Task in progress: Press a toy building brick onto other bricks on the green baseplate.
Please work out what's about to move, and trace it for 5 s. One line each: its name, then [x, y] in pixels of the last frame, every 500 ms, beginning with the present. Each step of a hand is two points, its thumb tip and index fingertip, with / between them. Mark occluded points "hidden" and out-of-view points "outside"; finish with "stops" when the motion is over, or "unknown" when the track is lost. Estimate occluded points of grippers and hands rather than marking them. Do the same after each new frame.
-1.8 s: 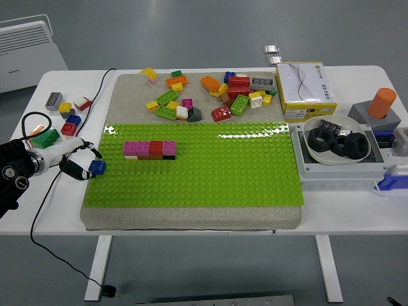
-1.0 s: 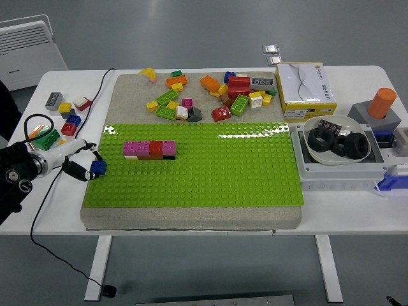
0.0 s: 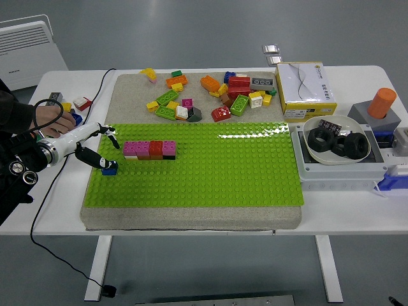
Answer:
blue square brick: [110, 168] [110, 168] [110, 168] [110, 168] [111, 169] [111, 168] [108, 161] [127, 141] [152, 140] [162, 143] [162, 143]
red square brick: hidden hidden [41, 120] [46, 126] hidden hidden hidden hidden [103, 168] stops
yellow square brick: [65, 108] [65, 108] [65, 108] [65, 108] [65, 108] [65, 108] [65, 108] [65, 108] [65, 108] [64, 108] [31, 86]
dark gray sloped brick: [67, 113] [67, 113] [67, 113] [67, 113] [67, 113] [67, 113] [67, 113] [67, 113] [67, 113] hidden [15, 63]
white and black robot hand: [115, 165]/[119, 149] [112, 171]/[118, 151] [110, 177]/[118, 155] [106, 178]/[113, 161] [110, 177]/[113, 163] [110, 177]/[113, 162] [108, 169]/[110, 154] [127, 150]/[127, 134] [153, 149]/[152, 133] [162, 151]/[162, 136] [162, 151]/[163, 136]
human hand on the left: [71, 119]/[75, 126] [52, 117]/[59, 125] [38, 115]/[47, 123] [40, 119]/[48, 133] [18, 152]/[22, 158] [13, 156]/[18, 163] outside outside [61, 144]/[66, 151] [66, 118]/[72, 125] [31, 79]/[41, 90]
human hand on the right: outside outside outside outside outside outside outside outside outside [51, 82]/[59, 83] [22, 72]/[35, 80]

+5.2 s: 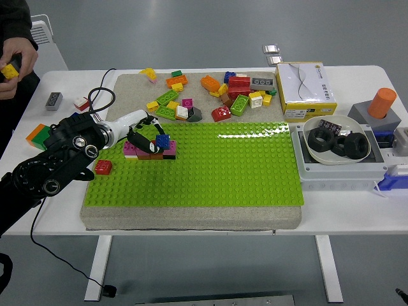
yellow square brick: [10, 71] hidden hidden hidden [13, 46] hidden [24, 21] [5, 25] hidden hidden [12, 53]
dark gray sloped brick: [15, 63] [42, 106] [58, 112] stops
red square brick: [84, 104] [84, 104] [84, 104] [9, 62] [17, 49] hidden [84, 98] stops
white square brick: [80, 102] [80, 102] [80, 102] [13, 58] [22, 48] [45, 36] [35, 25] hidden hidden hidden [8, 50]
white and black robot hand: [163, 150]/[163, 135] [165, 150]/[166, 135] [165, 149]/[166, 134] [168, 149]/[169, 134] [167, 151]/[168, 135] [168, 149]/[168, 133] [168, 151]/[169, 134] [168, 151]/[169, 135] [167, 152]/[168, 135] [167, 154]/[169, 135] [166, 150]/[171, 124]
human hand on the left: [5, 65]/[17, 78] outside outside [1, 75]/[6, 82] [10, 50]/[20, 62] [62, 74]/[69, 78] [42, 36]/[45, 41] outside outside outside [9, 58]/[9, 63]
human hand on the right: [2, 66]/[19, 78] [34, 104]/[46, 110] [48, 106]/[62, 109] [4, 53]/[18, 68] [13, 42]/[27, 53] [38, 34]/[52, 41] [25, 20]/[42, 30] [4, 25]/[12, 33] [0, 15]/[5, 16] [0, 13]/[6, 13] [8, 38]/[15, 45]

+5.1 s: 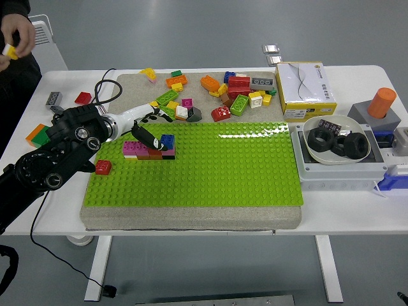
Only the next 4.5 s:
yellow square brick: [12, 53] [73, 83] [76, 89] stops
white square brick: [8, 50] [71, 87] [75, 94] [75, 94] [75, 94] [75, 94] [75, 94] [75, 94] [75, 94] hidden
white and black robot hand: [166, 149]/[171, 121] [177, 143]/[168, 118] [194, 139]/[172, 129] [192, 147]/[170, 138] [191, 149]/[170, 140] [190, 149]/[169, 140] [187, 151]/[167, 141] [188, 149]/[167, 140] [180, 137]/[162, 122] [139, 112]/[119, 93]
human hand on the right: [10, 45]/[17, 54] [58, 81]/[65, 78] [25, 80]/[29, 75] outside outside outside outside outside outside outside

